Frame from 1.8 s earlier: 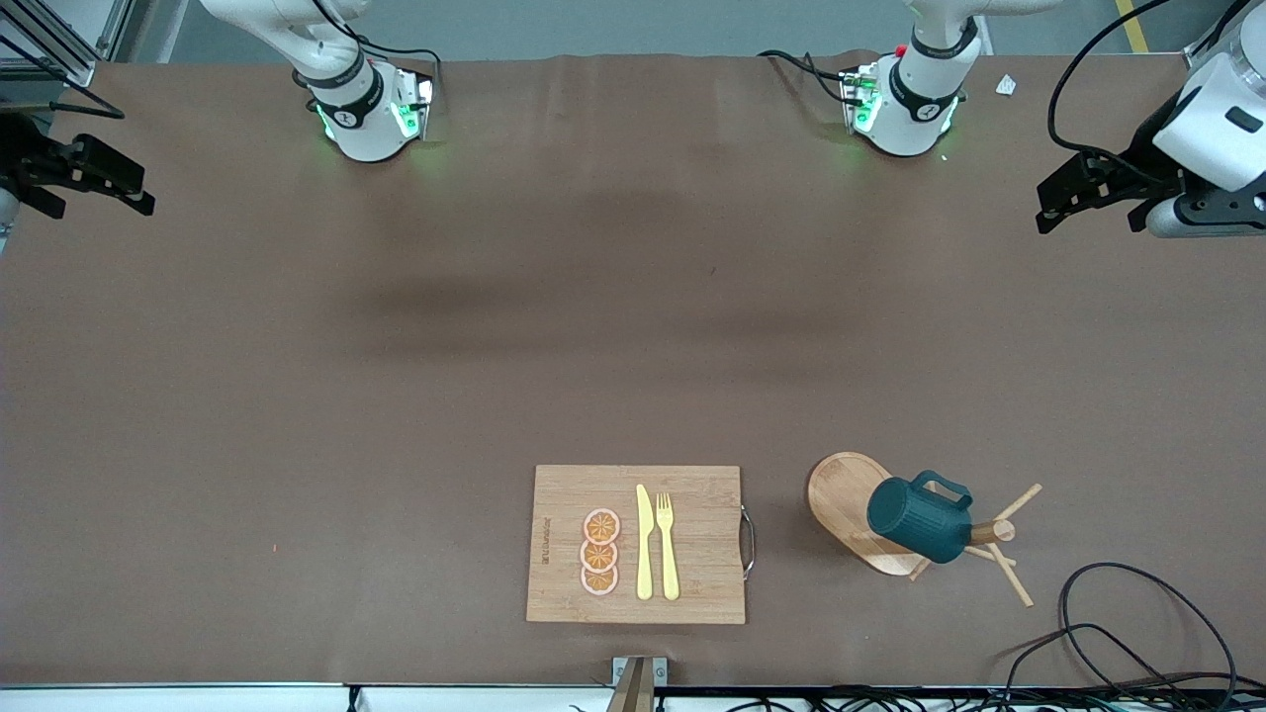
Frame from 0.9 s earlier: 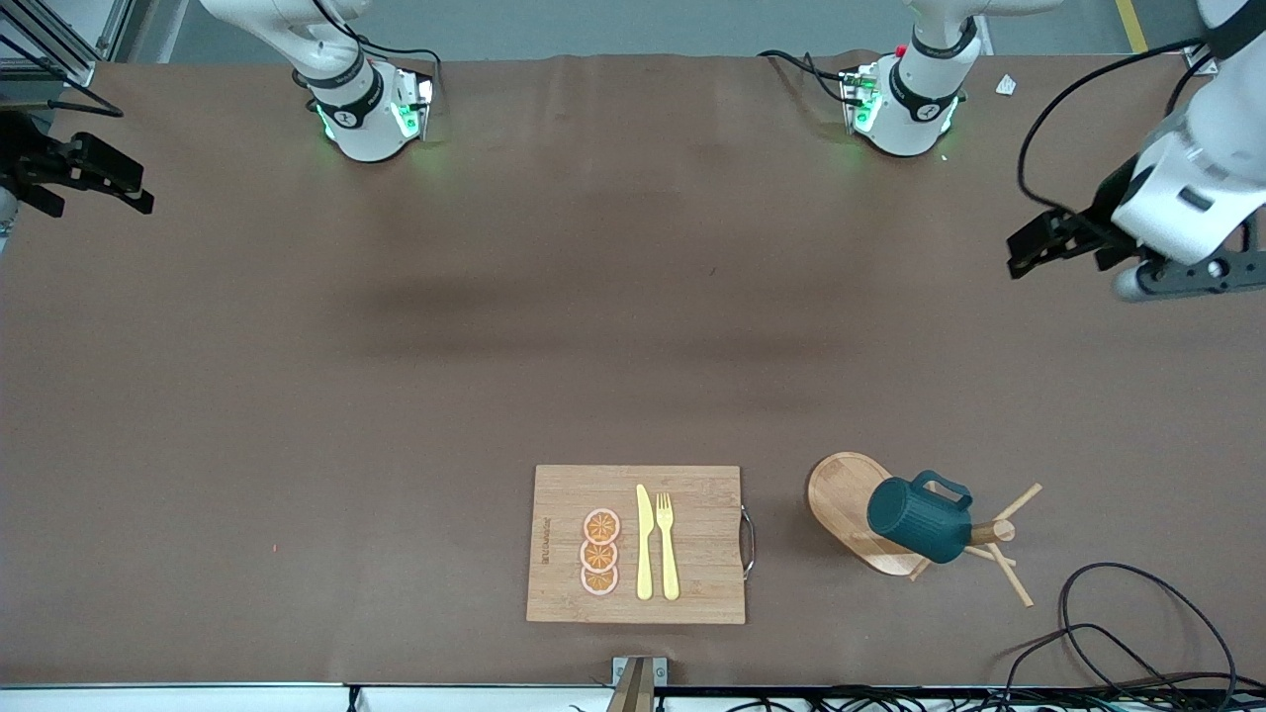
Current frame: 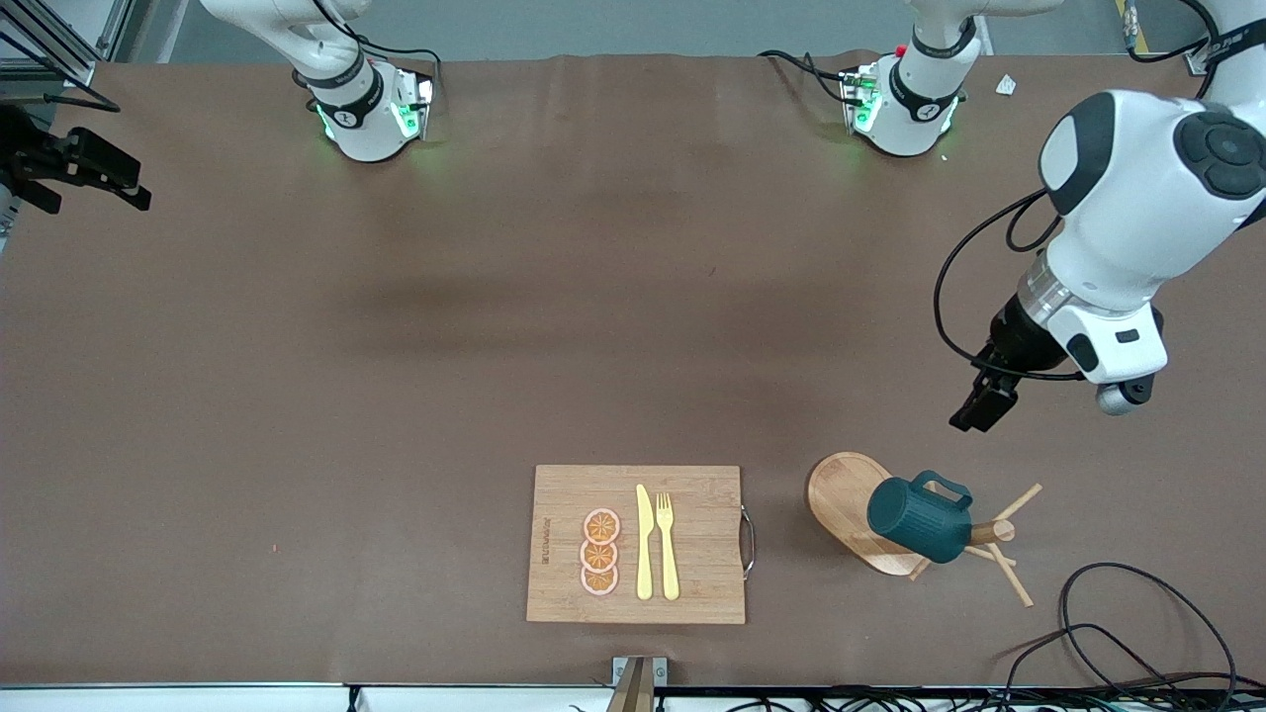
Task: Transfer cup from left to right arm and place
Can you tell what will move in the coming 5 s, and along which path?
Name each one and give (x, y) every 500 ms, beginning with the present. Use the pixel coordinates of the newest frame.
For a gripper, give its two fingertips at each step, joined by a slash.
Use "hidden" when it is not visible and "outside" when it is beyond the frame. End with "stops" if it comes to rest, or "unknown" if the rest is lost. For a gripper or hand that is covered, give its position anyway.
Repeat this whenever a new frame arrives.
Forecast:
dark teal cup: (920, 516) (920, 516) (920, 516) (920, 516) (920, 516) (920, 516) (920, 516) (919, 518) (900, 515) (857, 501) (814, 487)
robot's left gripper: (958, 426)/(975, 371) (963, 492)/(944, 432) (964, 520)/(939, 464) (956, 530)/(938, 476) (946, 532)/(931, 480) (934, 531)/(921, 479) (936, 538)/(919, 486) (925, 544)/(909, 493) (921, 545)/(907, 500) (891, 540)/(880, 495) (813, 508)/(813, 467)

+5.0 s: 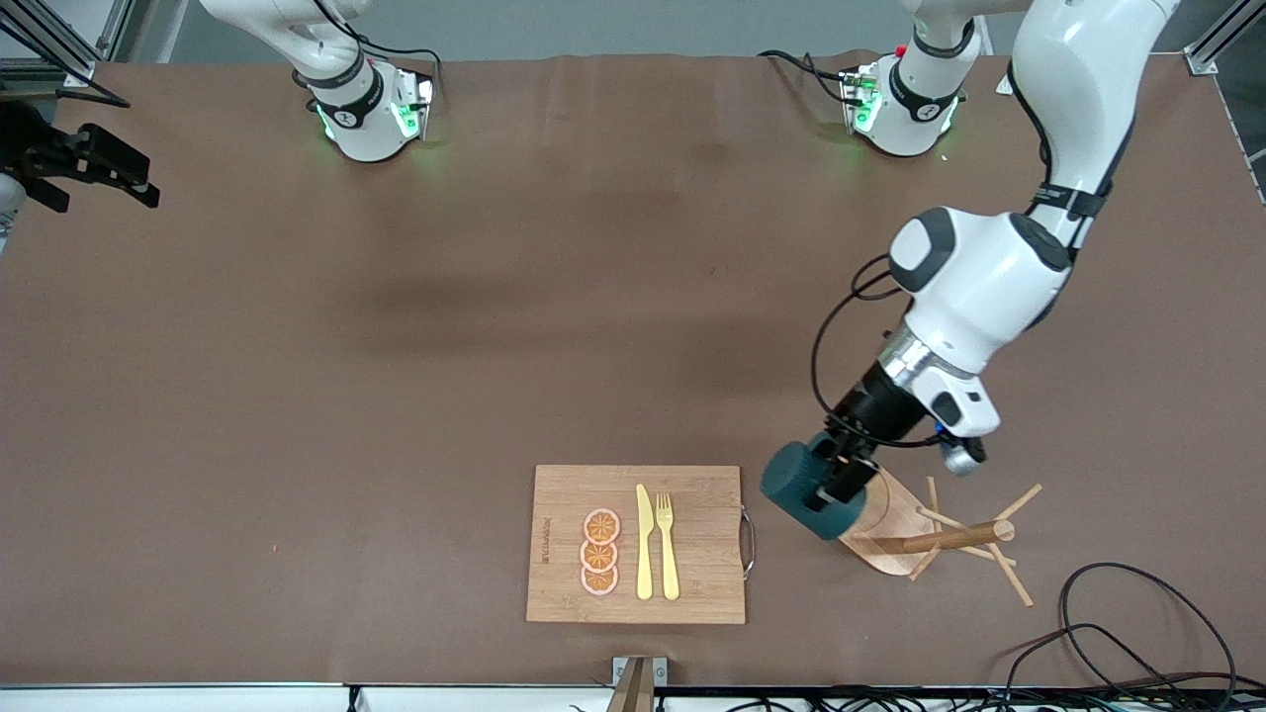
dark teal cup: (813, 487) (744, 448) (674, 409) (618, 381) (590, 371) (571, 361) (568, 352) stops
robot's left gripper: (809, 506)/(810, 465) (706, 453)/(726, 422) (646, 407)/(684, 386) (587, 375)/(631, 360) (558, 356)/(603, 350) (547, 359)/(593, 362) (544, 345)/(593, 351) (537, 321)/(586, 326) (529, 273)/(578, 266) (550, 250)/(602, 230) (624, 315)/(679, 288)
robot's right gripper: (70, 205)/(154, 200) (69, 206)/(153, 201) (69, 206)/(153, 201) (69, 206)/(153, 201) (69, 206)/(153, 201) (69, 206)/(153, 201) (64, 203)/(149, 198) (63, 203)/(149, 198) (72, 213)/(156, 208) (112, 283)/(189, 279) (189, 302)/(262, 303)

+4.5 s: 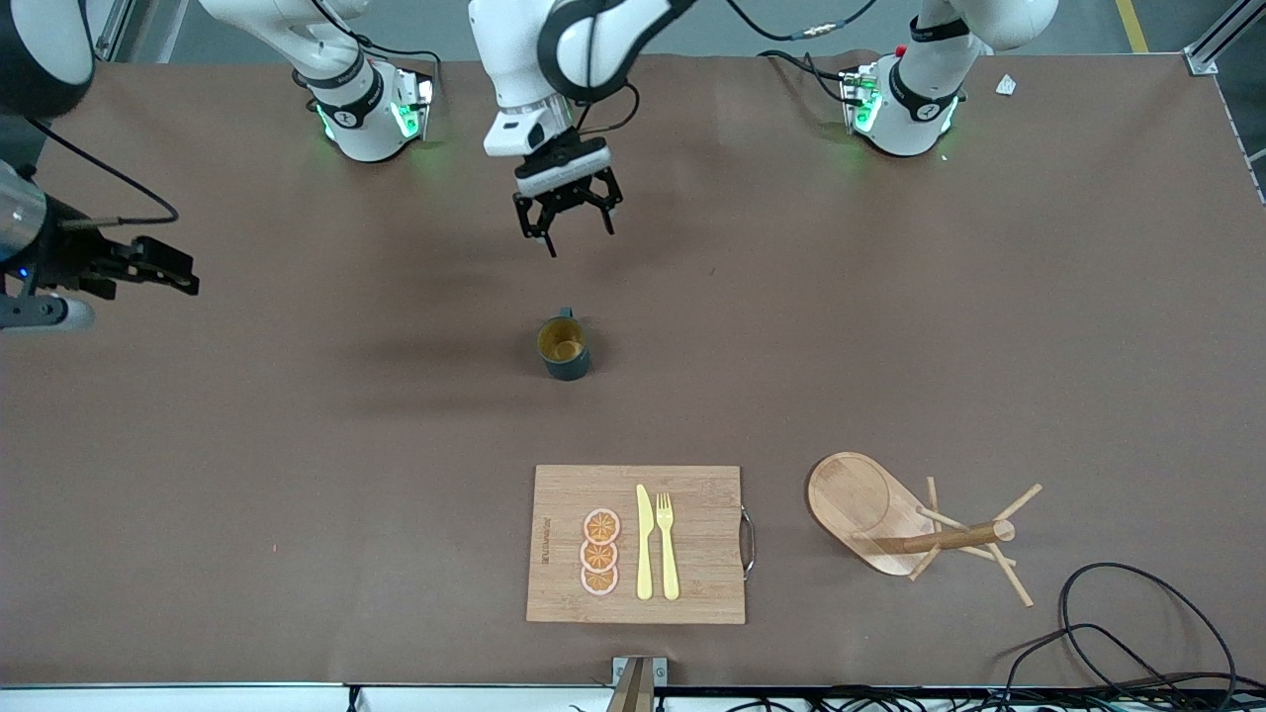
dark teal cup: (564, 348) (564, 348) (564, 348) (564, 348) (564, 348) (565, 348) (565, 346) (513, 349) (428, 357) (343, 364) (280, 370)
robot's left gripper: (555, 253)/(607, 232) (633, 323)/(688, 295) (733, 368)/(797, 338) (822, 379)/(892, 350) (902, 357)/(982, 334) (954, 325)/(1040, 313) (1013, 293)/(1105, 292) (1065, 266)/(1159, 268) (1064, 253)/(1157, 255) (1063, 253)/(1154, 255) (1046, 249)/(1137, 254)
robot's right gripper: (116, 291)/(193, 286) (204, 303)/(276, 305) (348, 315)/(407, 329) (460, 312)/(514, 327) (512, 331)/(562, 344) (534, 331)/(574, 340) (549, 341)/(551, 341) (492, 355)/(494, 354) (397, 377)/(399, 376) (283, 391)/(285, 389) (260, 387)/(261, 385)

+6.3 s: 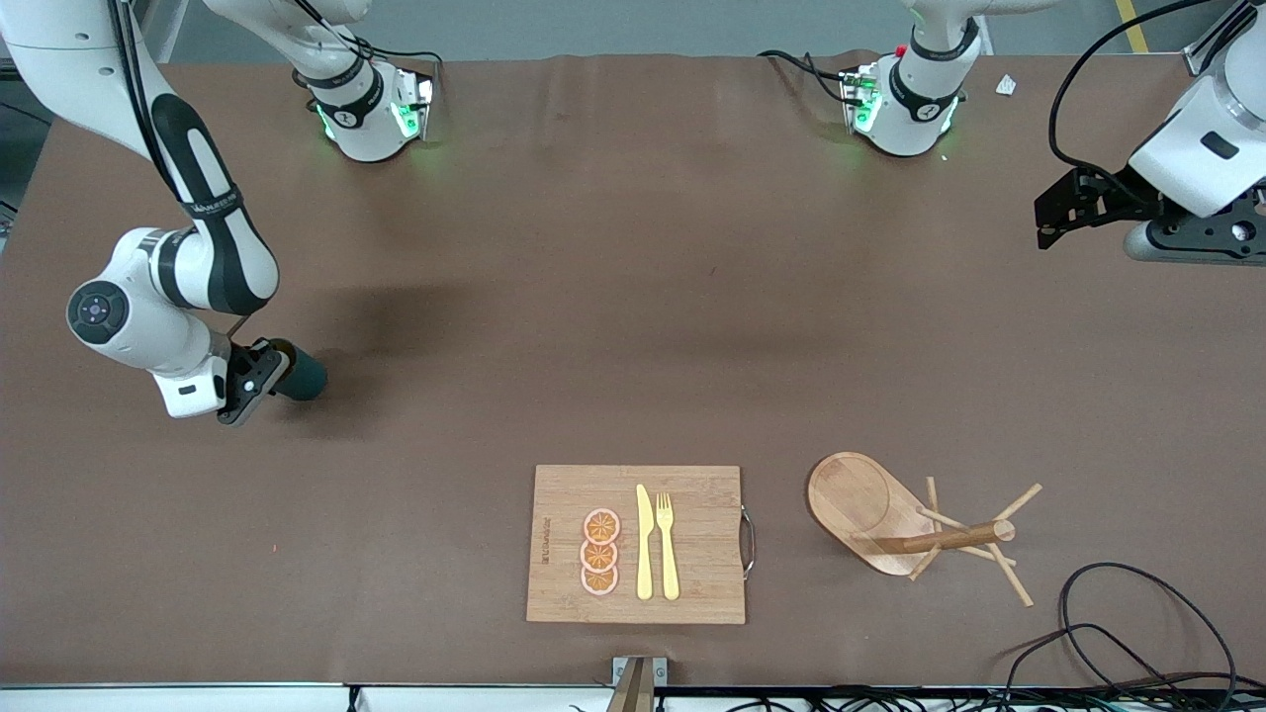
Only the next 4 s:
robot's right gripper: (269, 391)/(272, 387) (255, 407)/(283, 371) (210, 399)/(254, 357) (182, 355)/(240, 328) (139, 304)/(207, 285) (113, 271)/(186, 256) (80, 258)/(159, 246) (77, 260)/(156, 248) (57, 252)/(137, 243)

